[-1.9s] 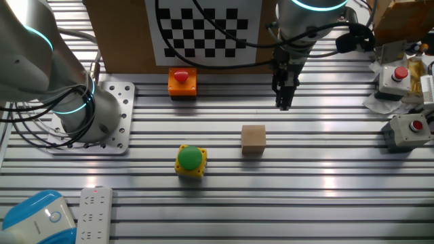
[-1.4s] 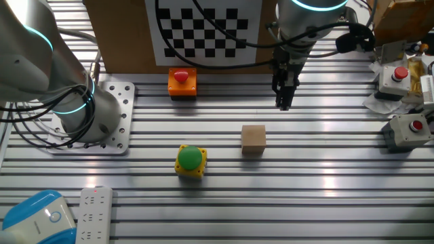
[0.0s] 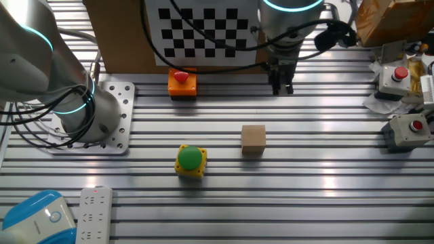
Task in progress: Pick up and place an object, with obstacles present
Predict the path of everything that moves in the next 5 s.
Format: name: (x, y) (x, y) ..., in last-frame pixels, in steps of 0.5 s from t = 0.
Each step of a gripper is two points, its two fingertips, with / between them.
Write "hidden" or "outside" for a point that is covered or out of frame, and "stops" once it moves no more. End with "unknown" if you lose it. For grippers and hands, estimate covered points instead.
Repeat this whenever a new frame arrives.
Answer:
gripper: (278, 88)/(278, 92) (277, 91)/(277, 91) (270, 97)/(270, 97) (265, 104)/(265, 104) (261, 110)/(261, 110) (255, 119)/(255, 119) (254, 122)/(254, 122) (250, 123)/(250, 123) (248, 125)/(249, 129) stops

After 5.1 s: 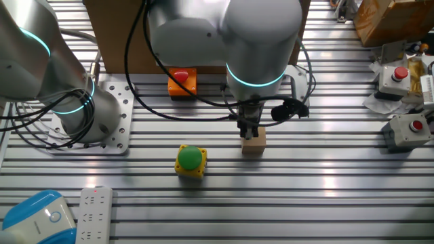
gripper: (246, 125)/(247, 132) (246, 122)/(247, 136) (248, 123)/(249, 137) (249, 125)/(248, 135) (248, 129)/(248, 129) (249, 130)/(249, 130) (249, 130)/(249, 130) (247, 130)/(247, 130) (248, 127)/(248, 132) (249, 127)/(249, 139) (250, 127)/(250, 141)

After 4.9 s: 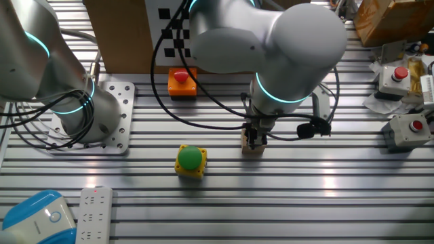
wooden cube: (254, 139) (253, 140) (253, 141) (254, 142) (254, 143) (254, 143) (254, 142) (255, 138) (259, 132) (264, 125) (272, 116)
gripper: (250, 127)/(250, 141) (250, 126)/(251, 145) (250, 127)/(251, 148) (251, 129)/(252, 150) (252, 130)/(251, 150) (253, 129)/(251, 148) (252, 126)/(251, 146) (253, 125)/(252, 145) (258, 121)/(256, 140) (263, 112)/(261, 132) (271, 105)/(269, 126)

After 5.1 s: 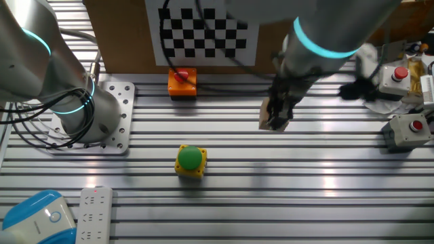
wooden cube: (274, 114) (285, 102) (293, 90) stops
gripper: (273, 102)/(271, 122) (285, 87)/(283, 108) (292, 76)/(290, 97) stops

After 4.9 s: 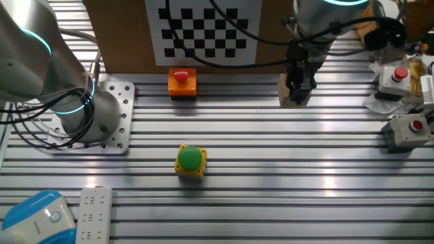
wooden cube: (294, 90) (295, 81) (293, 65) (291, 49) (287, 35) (282, 20) (279, 9) (283, 1) hidden hidden hidden
gripper: (290, 76)/(293, 97) (291, 69)/(293, 91) (290, 53)/(292, 74) (287, 32)/(289, 53) (283, 14)/(283, 35) outside/(276, 19) outside/(275, 11) outside outside outside outside

